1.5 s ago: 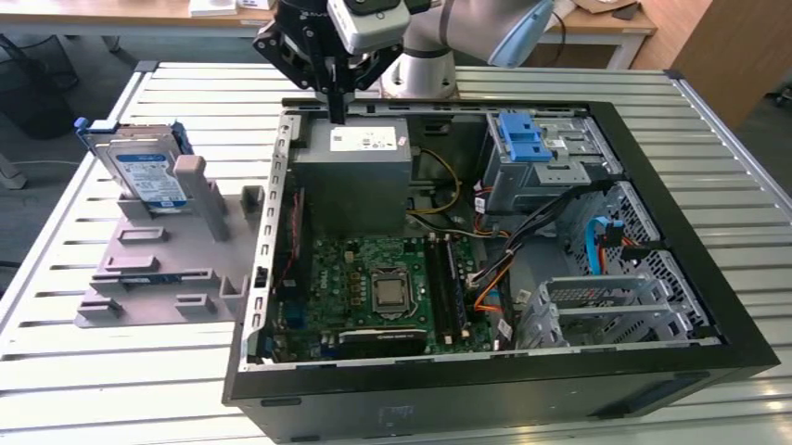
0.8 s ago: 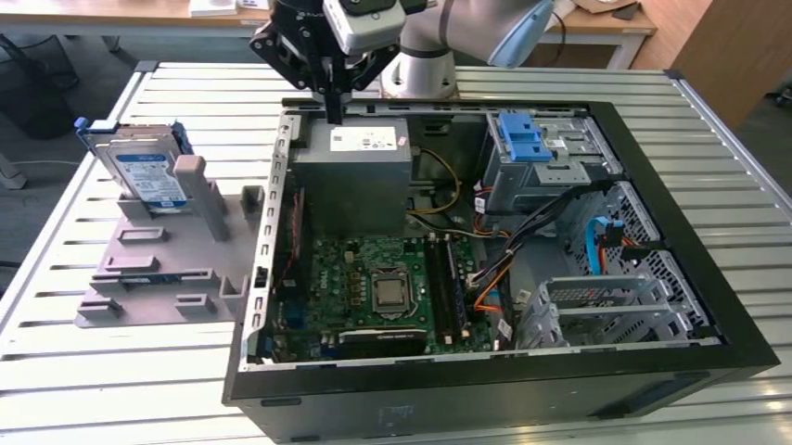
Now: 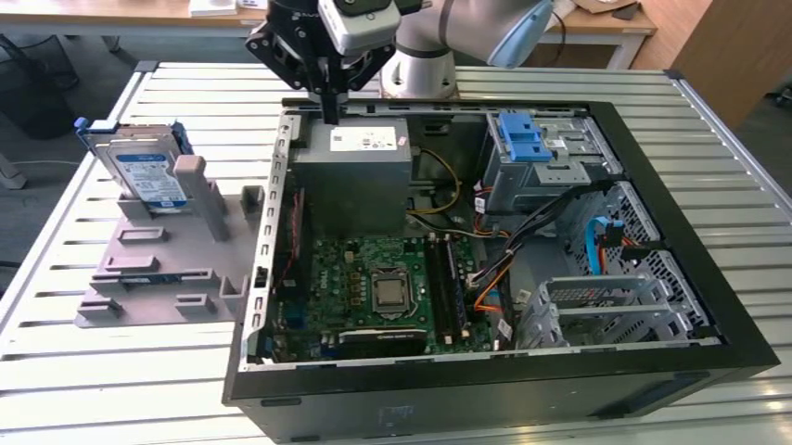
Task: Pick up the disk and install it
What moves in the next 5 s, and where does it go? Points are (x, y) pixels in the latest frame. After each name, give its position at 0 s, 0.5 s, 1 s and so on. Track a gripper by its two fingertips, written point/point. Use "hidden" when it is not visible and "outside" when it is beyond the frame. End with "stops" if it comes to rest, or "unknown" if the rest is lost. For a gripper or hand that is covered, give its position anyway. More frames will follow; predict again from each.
gripper: (335, 119)/(334, 119) (331, 119)/(331, 119) (328, 119)/(327, 119) (325, 119)/(324, 119) (322, 119)/(321, 119) (318, 119)/(318, 119) (315, 119)/(314, 119) (311, 119)/(311, 119) (308, 119)/(307, 119) (304, 120)/(304, 119) (301, 120)/(300, 119)

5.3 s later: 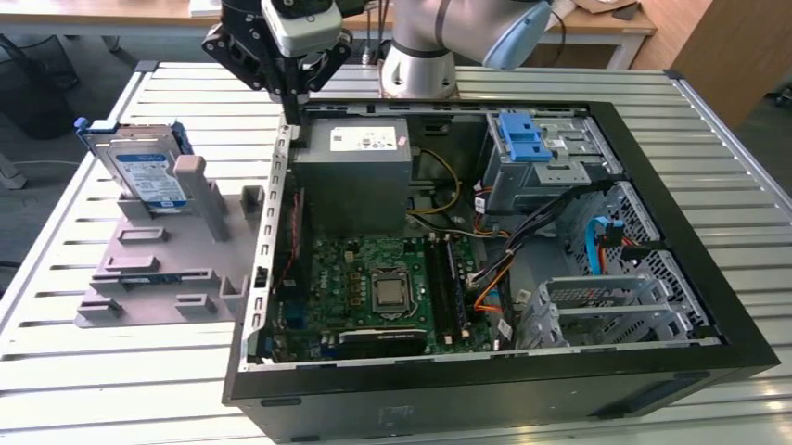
gripper: (298, 120)/(298, 120) (295, 120)/(294, 120) (291, 120)/(291, 120) (287, 120)/(287, 119) (283, 119)/(282, 119) (276, 118)/(275, 118) (269, 117)/(269, 117) (262, 116)/(261, 116) (255, 115)/(254, 115) (246, 111)/(245, 111) (233, 109)/(233, 109)

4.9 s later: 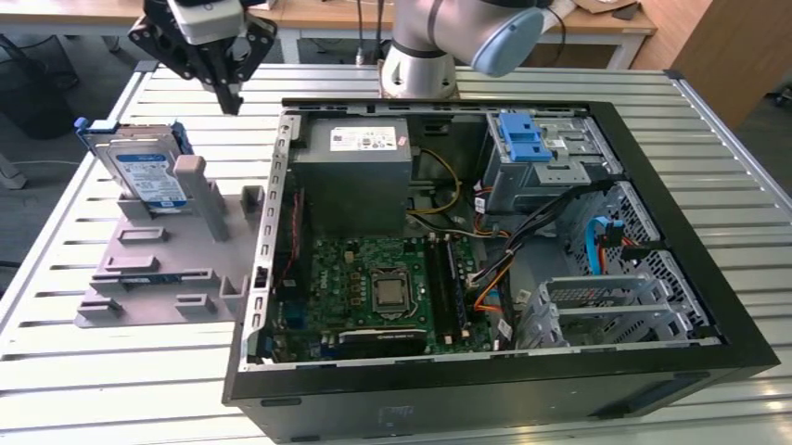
gripper: (236, 109)/(235, 109) (223, 107)/(223, 107) (212, 105)/(211, 105) (201, 103)/(201, 103) (192, 101)/(191, 101) (182, 99)/(182, 99) (173, 97)/(172, 97) (164, 96)/(163, 96) (156, 95)/(156, 95) (150, 94)/(149, 94) (149, 93)/(148, 93)

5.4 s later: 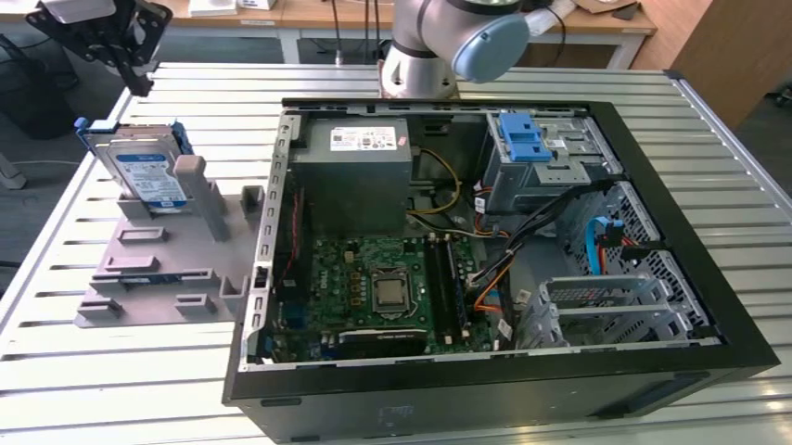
gripper: (145, 91)/(144, 91) (136, 91)/(135, 91) (131, 95)/(130, 95) (124, 97)/(123, 97) (123, 97)/(123, 97) (120, 100)/(119, 100) (112, 102)/(111, 102) (96, 104)/(96, 104) stops

